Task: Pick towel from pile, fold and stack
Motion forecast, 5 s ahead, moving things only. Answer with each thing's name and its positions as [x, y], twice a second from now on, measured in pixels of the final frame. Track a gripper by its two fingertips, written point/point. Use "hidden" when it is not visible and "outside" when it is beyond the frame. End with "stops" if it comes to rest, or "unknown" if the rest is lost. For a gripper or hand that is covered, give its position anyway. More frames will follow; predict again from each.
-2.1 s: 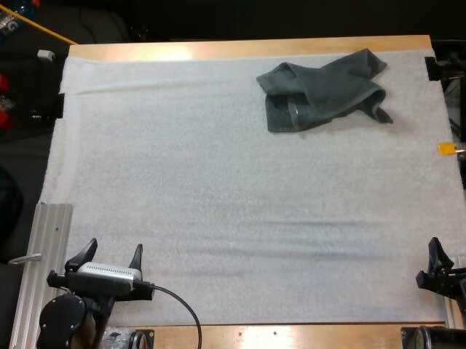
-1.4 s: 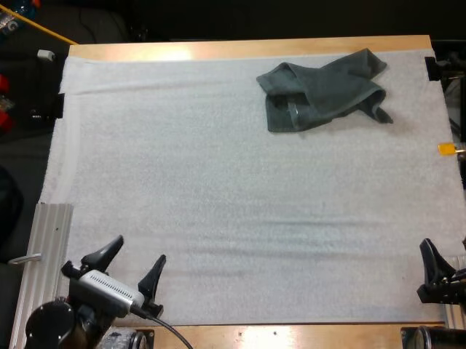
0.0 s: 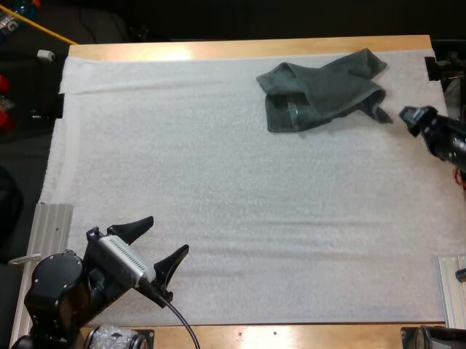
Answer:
dark grey towel: [328, 90] [328, 90] [328, 90] [328, 86] [340, 77] [373, 118] [328, 220] [303, 224] [282, 204] [262, 184] [262, 184]
robot's right gripper: [406, 114]/[435, 123] [391, 85]/[419, 93] [369, 89]/[397, 95] [378, 90]/[379, 90] [381, 43]/[382, 42] [378, 78]/[378, 78] [340, 180]/[341, 180] [280, 177]/[280, 177] [262, 124]/[268, 121] [287, 137]/[314, 117] [345, 150]/[374, 136]

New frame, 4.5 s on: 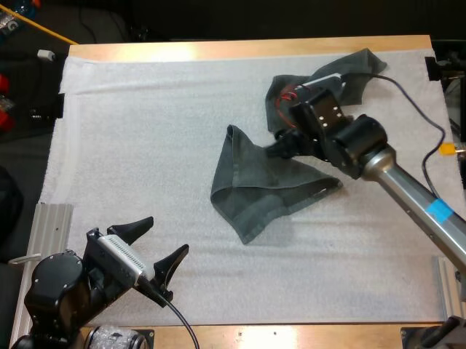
dark grey towel: [262, 184] [262, 184] [262, 184] [262, 184] [264, 187] [275, 201] [288, 217] stops
robot's left gripper: [154, 225]/[185, 246] [156, 226]/[186, 248] [156, 226]/[186, 248] [161, 250]/[189, 267] [162, 254]/[190, 270] [171, 248]/[198, 260] [221, 246]/[245, 259] [243, 252]/[268, 258] [250, 250]/[269, 254] [256, 245]/[257, 245] [242, 214]/[243, 214]
robot's right gripper: [287, 137]/[314, 117] [345, 150]/[374, 136] [340, 181]/[367, 173] [330, 183]/[355, 180] [340, 185]/[342, 185] [360, 220]/[361, 220] [371, 254]/[372, 253] [370, 252]/[371, 252] [370, 252]/[371, 251] [357, 256]/[358, 256] [359, 210]/[360, 209]

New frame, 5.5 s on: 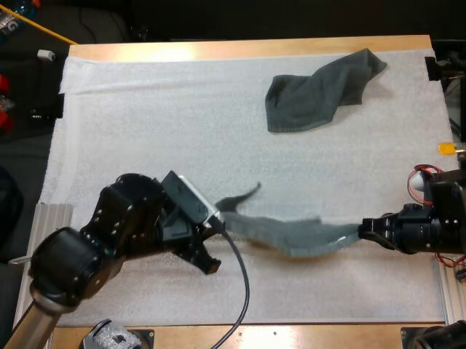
dark grey towel: [284, 230] [271, 265] [277, 237] [276, 220] [276, 214] [276, 211] [275, 204] stops
robot's left gripper: [222, 222]/[222, 222] [204, 246]/[204, 246] [224, 196]/[224, 197] [229, 164]/[230, 164] [222, 148]/[223, 148] [215, 142]/[233, 146] [204, 145]/[226, 150] [183, 185]/[206, 193] [173, 231]/[196, 239] [175, 237]/[197, 243] [183, 240]/[203, 246]
robot's right gripper: [364, 227]/[365, 227] [360, 244]/[361, 244] [325, 193]/[326, 193] [326, 165]/[328, 165] [341, 149]/[342, 149] [327, 139]/[351, 140] [341, 152]/[371, 147] [368, 187]/[401, 180] [386, 212]/[421, 204] [372, 257]/[402, 251] [351, 257]/[377, 258]

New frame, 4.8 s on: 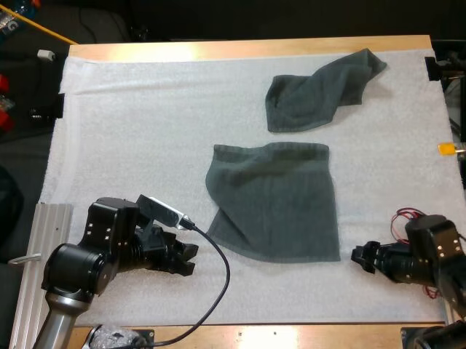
dark grey towel: [275, 202] [275, 202] [275, 202] [275, 202] [276, 203] [280, 208] stops
robot's left gripper: [177, 237]/[199, 244] [185, 241]/[205, 248] [185, 242]/[205, 248] [185, 242]/[205, 248] [185, 243]/[206, 248] [197, 239]/[216, 241] [218, 242]/[238, 243] [223, 236]/[242, 236] [229, 231]/[239, 231] [221, 232]/[241, 232] [231, 241]/[246, 240]
robot's right gripper: [355, 256]/[382, 255] [343, 254]/[368, 256] [328, 251]/[350, 256] [329, 250]/[341, 253] [336, 252]/[337, 252] [348, 262]/[348, 263] stops

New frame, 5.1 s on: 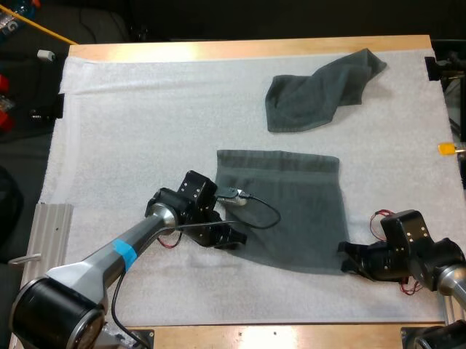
dark grey towel: [282, 209] [282, 224] [282, 234] [282, 227] [281, 221] [280, 215] [279, 212] stops
robot's left gripper: [234, 243]/[242, 242] [227, 247]/[228, 248] [226, 268]/[227, 268] [239, 240]/[240, 240] [242, 212]/[242, 212] [228, 199]/[228, 199] [224, 199]/[227, 196] [218, 194]/[231, 182] [208, 181]/[222, 176] [179, 226]/[200, 226] [164, 249]/[188, 249]
robot's right gripper: [348, 265]/[349, 265] [347, 259]/[347, 259] [354, 282]/[355, 282] [327, 244]/[328, 244] [316, 222]/[317, 223] [338, 204]/[339, 205] [338, 195]/[339, 196] [314, 170]/[333, 180] [331, 198]/[358, 196] [346, 216]/[378, 210] [356, 214]/[390, 208]

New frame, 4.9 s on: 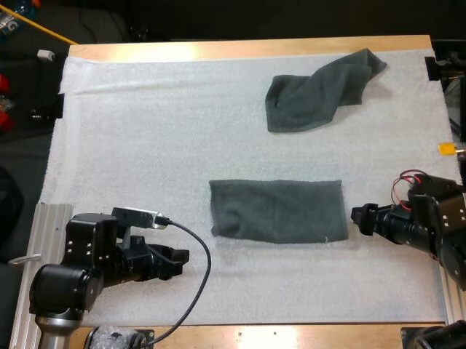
dark grey towel: [278, 211] [278, 211] [278, 211] [278, 211] [278, 211] [285, 212] [320, 216] [322, 219] [308, 218] [302, 218] [302, 219]
robot's left gripper: [164, 249]/[188, 249] [164, 249]/[188, 249] [164, 249]/[188, 249] [167, 250]/[191, 250] [167, 250]/[191, 250] [168, 250]/[191, 250] [176, 253]/[197, 253] [177, 253]/[198, 254] [180, 254]/[200, 255] stops
robot's right gripper: [356, 216]/[391, 210] [349, 213]/[382, 208] [373, 202]/[402, 204] [366, 200]/[392, 203] [334, 211]/[356, 211] [324, 216]/[335, 217] [372, 222]/[373, 222] [372, 215]/[373, 215] [302, 217]/[302, 217] [279, 215]/[303, 214] [259, 224]/[286, 220]

